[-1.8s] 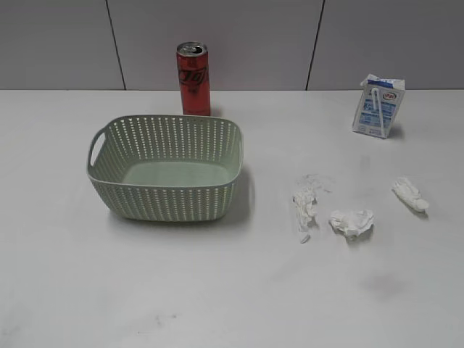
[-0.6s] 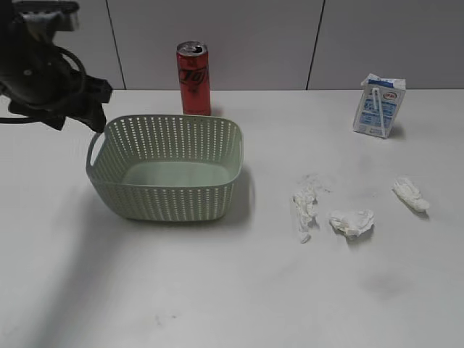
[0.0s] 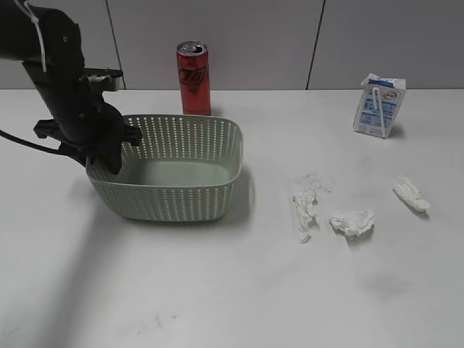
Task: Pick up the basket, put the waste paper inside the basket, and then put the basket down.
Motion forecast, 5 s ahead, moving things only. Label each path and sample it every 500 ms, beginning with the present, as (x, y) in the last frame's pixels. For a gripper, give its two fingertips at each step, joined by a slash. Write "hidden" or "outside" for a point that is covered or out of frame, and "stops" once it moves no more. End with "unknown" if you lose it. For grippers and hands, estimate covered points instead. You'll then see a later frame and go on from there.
green plastic basket: (166, 168) (157, 185) (148, 201) (144, 207) (144, 206) (144, 207) (144, 208) (144, 207) stops
small rolled paper wad: (410, 195) (410, 195) (410, 195) (410, 195) (412, 195) (327, 137) (201, 148) (140, 217) stops
wide crumpled paper wad: (352, 223) (352, 223) (352, 223) (352, 223) (352, 223) (352, 223) (352, 223) (351, 224) (351, 226) (348, 212) (279, 156)
robot's left gripper: (97, 165)/(117, 169) (99, 171)/(99, 171) (77, 207)/(77, 207) (77, 206)/(77, 206) (77, 206)/(77, 206) (76, 207)/(76, 207) (77, 207)/(77, 207) (76, 209)/(76, 209) (78, 205)/(78, 205) stops
robot's right gripper: outside outside outside (439, 192)/outside (397, 201)/(424, 197) (362, 141)/(364, 140) (161, 141)/(180, 131) (289, 119)/(323, 111) (344, 217)/(374, 207) (352, 232)/(358, 230) (288, 146)/(290, 145)

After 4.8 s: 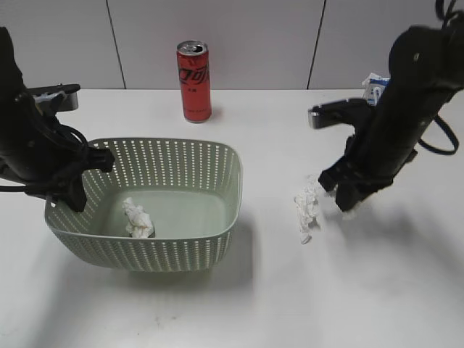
green plastic basket: (145, 204) (146, 204) (136, 204) (110, 204) (106, 204) (110, 202) (154, 194) (156, 190) (176, 168) (184, 174) (185, 175)
small rolled paper wad: (138, 219) (140, 218) (129, 218) (102, 218) (98, 217) (103, 216) (146, 209) (147, 206) (160, 184) (167, 188) (167, 189)
wide crumpled paper wad: (346, 197) (184, 106) (153, 208) (125, 206) (120, 206) (125, 203) (167, 197) (168, 198) (181, 177) (188, 181) (187, 182)
long twisted paper wad: (305, 213) (305, 213) (305, 213) (305, 213) (316, 220) (310, 195) (187, 96) (206, 186) (214, 177) (218, 183) (218, 184)
robot's left gripper: (78, 205)/(78, 205) (79, 205)/(79, 205) (77, 205)/(77, 205) (39, 202)/(39, 202) (36, 205)/(36, 205) (41, 205)/(41, 205) (88, 197)/(88, 197) (90, 196)/(90, 196) (121, 161)/(121, 161) (119, 171)/(140, 172) (22, 80)/(69, 82)
robot's right gripper: (343, 205)/(344, 204) (187, 113)/(193, 111) (205, 123)/(244, 105) (292, 172)/(329, 164) (300, 215)/(324, 209) (298, 185)/(299, 185) (174, 82)/(175, 82) (187, 109)/(224, 96) (410, 77)/(450, 69) outside outside

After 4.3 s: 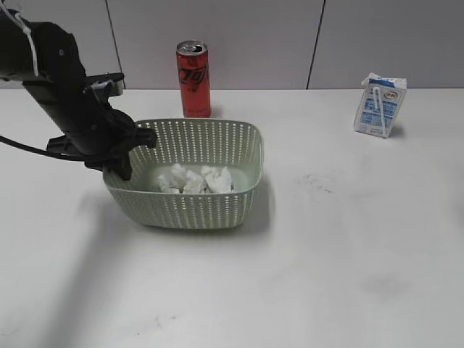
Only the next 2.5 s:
robot's left gripper: (127, 175)/(128, 175) (86, 136)/(129, 137) outside outside outside outside

